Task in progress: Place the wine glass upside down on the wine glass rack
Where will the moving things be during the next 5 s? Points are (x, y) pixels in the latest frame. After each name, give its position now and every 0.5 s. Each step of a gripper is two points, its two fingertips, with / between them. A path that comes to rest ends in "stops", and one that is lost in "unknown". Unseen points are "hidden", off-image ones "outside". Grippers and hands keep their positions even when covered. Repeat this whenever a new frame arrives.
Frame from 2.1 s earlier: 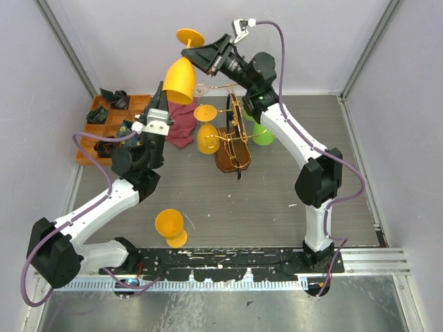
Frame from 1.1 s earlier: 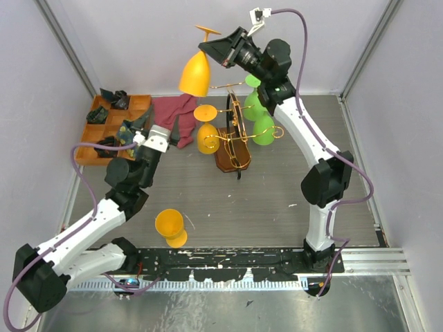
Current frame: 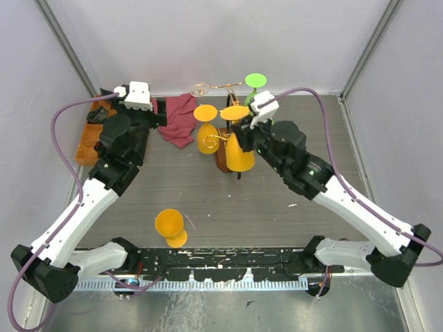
orange plastic wine glass: (238, 142) (246, 159) (238, 159) (231, 159) (223, 159) (217, 157) (212, 156) (211, 156) (207, 158) (213, 160) (210, 159)
robot's right gripper: (234, 125)/(236, 124) (244, 142)/(247, 142) (236, 143)/(238, 142) (228, 144)/(230, 144) (220, 146)/(222, 145) (213, 144)/(215, 143) (207, 146)/(209, 145) (206, 147)/(207, 145) (200, 151)/(202, 149) (208, 151)/(210, 150) (213, 157)/(225, 149)

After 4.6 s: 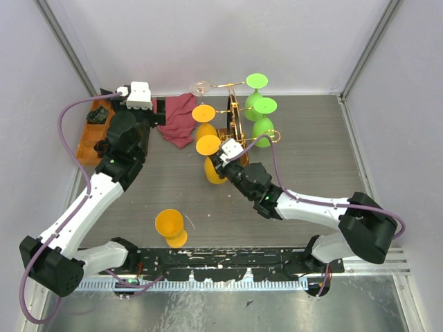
orange plastic wine glass: (213, 160) (210, 159) (206, 158) stops
robot's left gripper: (130, 99)/(158, 100) (129, 101)/(158, 102) (122, 105)/(151, 105) (117, 114)/(145, 112) (106, 127)/(133, 120) (103, 131)/(128, 123) (103, 134)/(128, 125) (102, 136)/(127, 127) stops
robot's right gripper: (209, 151)/(211, 149) (214, 157)/(226, 149) (235, 159)/(248, 152) (230, 143)/(244, 136) (189, 165)/(199, 153) (182, 180)/(189, 167) (183, 185)/(189, 172) (180, 194)/(185, 181) (176, 208)/(180, 195) (174, 214)/(176, 201) (172, 216)/(173, 207)

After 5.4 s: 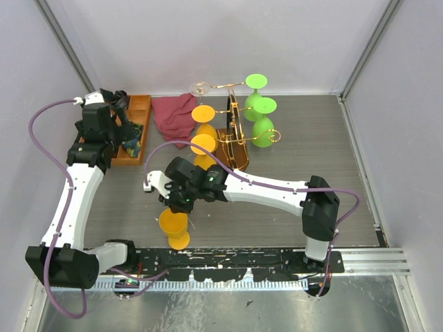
orange plastic wine glass: (175, 228) (173, 193) (170, 145) (169, 120) (164, 123) (159, 125) (152, 126) (149, 124) (152, 121) (152, 105) (136, 85)
robot's left gripper: (101, 139)/(126, 129) (97, 136)/(122, 124) (95, 133)/(115, 113) (131, 140)/(137, 115) (139, 130)/(137, 107) (139, 122)/(138, 108) (143, 118)/(143, 108) (143, 114)/(142, 108) (144, 109)/(144, 109) (145, 94)/(145, 94) (127, 62)/(127, 62)
robot's right gripper: (173, 211)/(173, 211) (174, 192)/(174, 191) (183, 132)/(183, 132) (186, 114)/(186, 114) (179, 118)/(179, 118) (172, 120)/(172, 120) (167, 120)/(167, 120) (164, 117)/(164, 117) (165, 116)/(165, 116) (162, 121)/(173, 112) (187, 107)/(216, 91)

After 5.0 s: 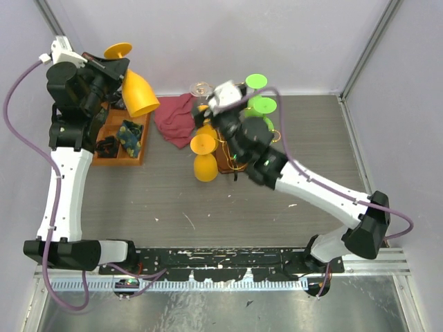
orange plastic wine glass: (136, 84) (175, 101) (239, 140) (261, 163) (263, 165) (262, 166) (260, 163) (260, 157) (267, 154) (273, 154) (279, 155)
robot's left gripper: (126, 60)/(126, 60) (192, 84)/(192, 84) (248, 122)/(248, 122) (266, 145)/(266, 145) (268, 148)/(268, 148) (265, 151)/(265, 151) (263, 146)/(263, 146) (264, 141)/(264, 141) (270, 138)/(272, 139) (275, 139)/(277, 140) (283, 144)/(284, 145)
robot's right gripper: (195, 98)/(224, 83) (272, 65)/(303, 64) (310, 71)/(339, 76) (317, 78)/(345, 83) (317, 77)/(345, 82) (319, 76)/(349, 80) (318, 77)/(348, 80) (317, 79)/(346, 81) stops

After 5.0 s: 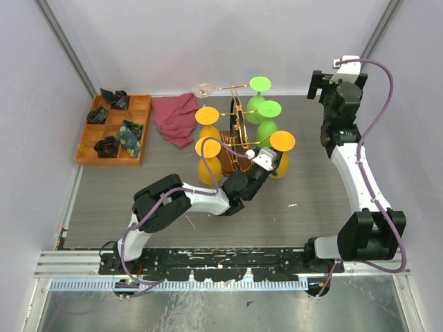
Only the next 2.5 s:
robot's left gripper: (283, 144)/(284, 145) (269, 146)/(283, 155) (267, 154)/(287, 169) (256, 151)/(281, 168) (159, 71)/(194, 73) (134, 77)/(165, 76)
robot's right gripper: (319, 80)/(348, 82) (319, 80)/(348, 82) (318, 81)/(348, 83) (320, 73)/(351, 75) (329, 66)/(360, 72) (336, 68)/(366, 77)

